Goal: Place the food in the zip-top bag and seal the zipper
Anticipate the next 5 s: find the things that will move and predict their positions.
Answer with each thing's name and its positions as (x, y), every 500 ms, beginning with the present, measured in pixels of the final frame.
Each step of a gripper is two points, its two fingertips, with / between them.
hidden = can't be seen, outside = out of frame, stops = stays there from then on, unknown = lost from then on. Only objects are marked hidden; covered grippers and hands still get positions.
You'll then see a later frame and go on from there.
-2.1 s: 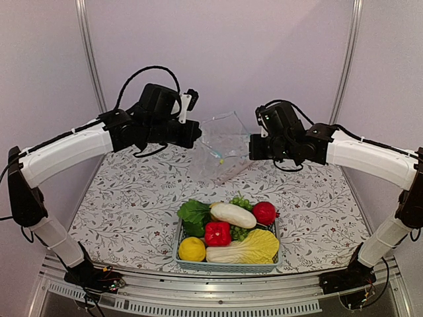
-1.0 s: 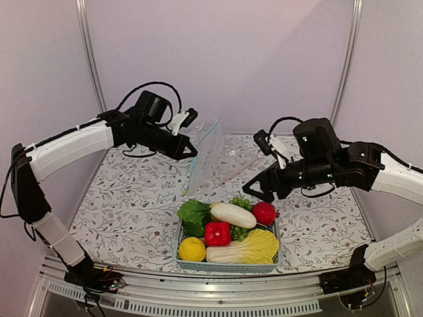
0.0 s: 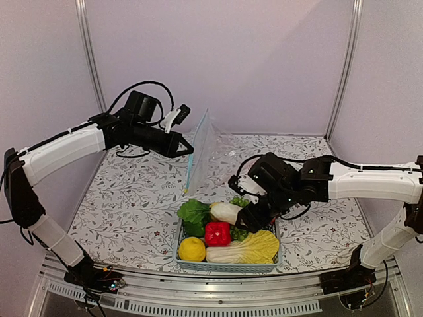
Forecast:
clear zip-top bag with blue zipper: (202, 154) (202, 154) (200, 153) (202, 153) (203, 155) (204, 156) (201, 159) (194, 163) (187, 169) stops
white radish with green leaves: (219, 213) (218, 213) (222, 205) (240, 164) (217, 150) (201, 143) (209, 151) (214, 155) (214, 152) (214, 152) (210, 154)
robot's left gripper: (192, 151)/(192, 151) (192, 151)/(192, 151) (191, 150)/(191, 150) (193, 151)/(193, 151) (197, 154)/(197, 154) (198, 155)/(198, 155) (196, 153)/(196, 153) (197, 152)/(197, 152) (206, 162)/(206, 162) (207, 165)/(207, 165) (208, 161)/(208, 161)
robot's right gripper: (237, 227)/(250, 215) (238, 226)/(248, 217) (244, 221)/(253, 212) (259, 190)/(270, 185) (219, 163)/(232, 162) (210, 165)/(222, 168) (215, 169)/(226, 173) (219, 174)/(231, 179) (214, 166)/(226, 170) (211, 164)/(222, 169) (205, 165)/(217, 170)

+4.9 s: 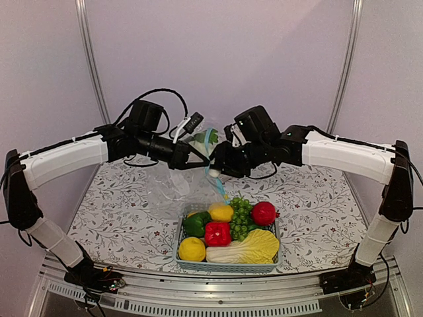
clear zip-top bag with blue zipper: (187, 173) (188, 169) (190, 167) (198, 164) (201, 162) (200, 160) stops
white radish with green leaves: (210, 153) (211, 155) (212, 155) (213, 160) (202, 171) (195, 178) stops
robot's left gripper: (209, 163)/(209, 163) (203, 153)/(203, 153) (202, 152)/(202, 152) (202, 151)/(202, 151) (200, 150)/(200, 150) (195, 148)/(195, 148) (191, 146)/(191, 146) stops
robot's right gripper: (205, 165)/(217, 170) (203, 163)/(218, 170) (206, 158)/(222, 165) (211, 157)/(221, 162) (215, 159)/(228, 164) (238, 169)/(254, 171) (262, 205)/(283, 201) (252, 214)/(275, 204) stops

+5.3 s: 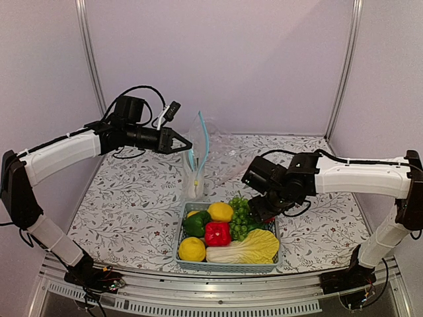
clear zip-top bag with blue zipper: (198, 158) (198, 158) (201, 158) (204, 160) (204, 161) (205, 162) (206, 162) (208, 162) (208, 162) (201, 160) (201, 159)
red pomegranate: (265, 211) (262, 186) (230, 144) (207, 135) (206, 139) (210, 140) (214, 153) (213, 160) (205, 184) (200, 184) (200, 184)
robot's left gripper: (191, 146)/(191, 146) (191, 146)/(191, 146) (196, 149)/(196, 149) (200, 153)/(200, 153) (200, 154)/(200, 154) (200, 154)/(200, 154) (200, 153)/(200, 153) (200, 153)/(200, 153) (200, 153)/(200, 153) (193, 149)/(193, 149) (192, 149)/(192, 149)
robot's right gripper: (255, 214)/(274, 205) (258, 187)/(278, 181) (221, 141)/(240, 138) (201, 133)/(219, 131) (202, 137)/(218, 138) (206, 139)/(221, 141) (208, 152)/(225, 153) (208, 154)/(232, 153) (209, 158)/(233, 155) (208, 146)/(232, 142) (233, 170)/(254, 168)

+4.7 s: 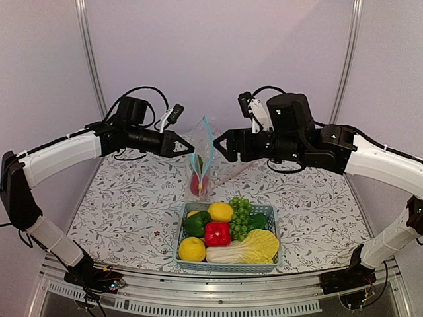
bunch of green grapes: (240, 218) (240, 218) (240, 218) (240, 219) (240, 219) (241, 219) (241, 219) (251, 209) (252, 193) (235, 171) (218, 149)
robot's right gripper: (215, 144)/(238, 140) (237, 184)/(259, 183) (233, 206)/(254, 208) (232, 215)/(251, 216) (237, 217)/(251, 219) (237, 219)/(250, 220) (242, 218)/(247, 218) (253, 207)/(258, 207) (260, 189)/(263, 189) (244, 130)/(248, 131) (215, 131)/(218, 131)

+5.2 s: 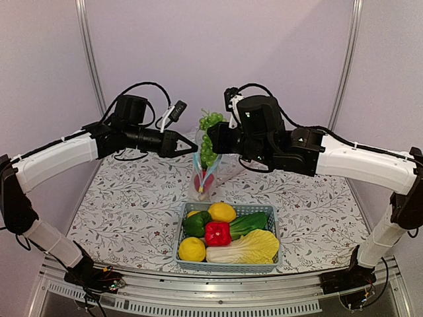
clear zip-top bag with blue zipper: (204, 160) (205, 162) (207, 163) (209, 163) (208, 164) (206, 166) (204, 166) (200, 167) stops
white radish with green leaves: (200, 178) (200, 180) (200, 181) (200, 181) (198, 182) (193, 185) (191, 186) (185, 189) (181, 190) stops
red pomegranate: (204, 182) (205, 187) (206, 190) (207, 186) (204, 187) (201, 192) (199, 193) (194, 192) (191, 193) stops
bunch of green grapes: (210, 139) (210, 156) (213, 167) (219, 165) (215, 169) (215, 176) (213, 180) (208, 183) (205, 185) stops
robot's right gripper: (209, 131)/(213, 131) (204, 147)/(207, 147) (211, 164)/(213, 164) (222, 155)/(224, 155) (214, 159)/(219, 159) (209, 161)/(219, 160) (205, 163)/(220, 162) (219, 174)/(238, 170) (217, 215)/(237, 212) (215, 234)/(235, 232) (220, 233)/(230, 232)

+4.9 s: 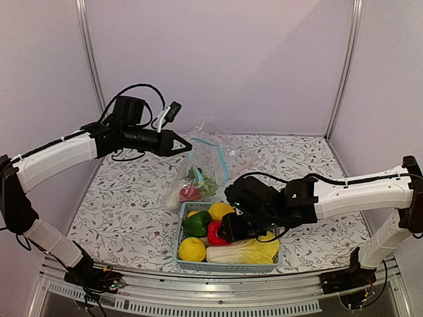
red bell pepper: (219, 234) (218, 233) (229, 223) (233, 198) (223, 172) (205, 166) (192, 175) (189, 177) stops
robot's right gripper: (219, 233)/(231, 232) (220, 232)/(230, 231) (232, 222)/(241, 221) (248, 194)/(256, 194) (227, 166)/(235, 166) (209, 163)/(216, 164) (197, 176)/(203, 176) (192, 175)/(204, 176) (189, 172)/(207, 173) (198, 160)/(218, 160) (216, 183)/(233, 182)

